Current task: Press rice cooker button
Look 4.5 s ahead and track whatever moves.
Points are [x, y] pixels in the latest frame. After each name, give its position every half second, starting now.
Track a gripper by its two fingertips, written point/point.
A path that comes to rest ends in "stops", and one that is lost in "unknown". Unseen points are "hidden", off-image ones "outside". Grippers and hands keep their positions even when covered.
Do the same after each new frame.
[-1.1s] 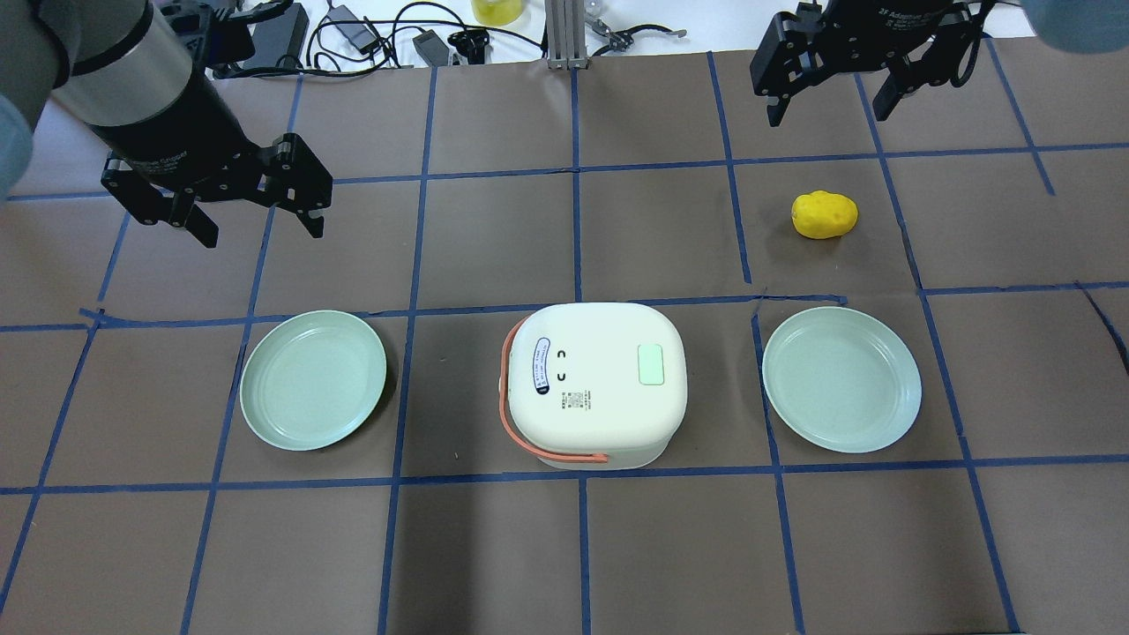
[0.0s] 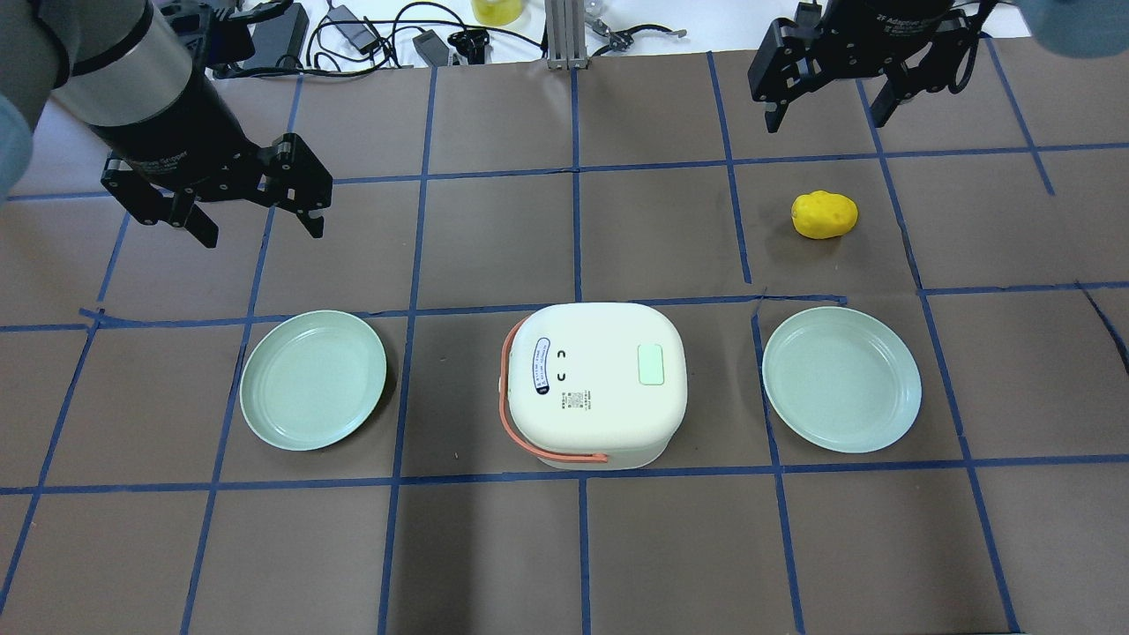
robot's right gripper: [775, 124]/[872, 120] [776, 133]/[871, 129] [769, 201]/[800, 203] [708, 291]/[717, 291] [665, 333]/[670, 334] [655, 354]/[661, 354] [649, 360]/[656, 360] [653, 364]/[660, 363] [648, 330]/[686, 328] [685, 236]/[776, 230]

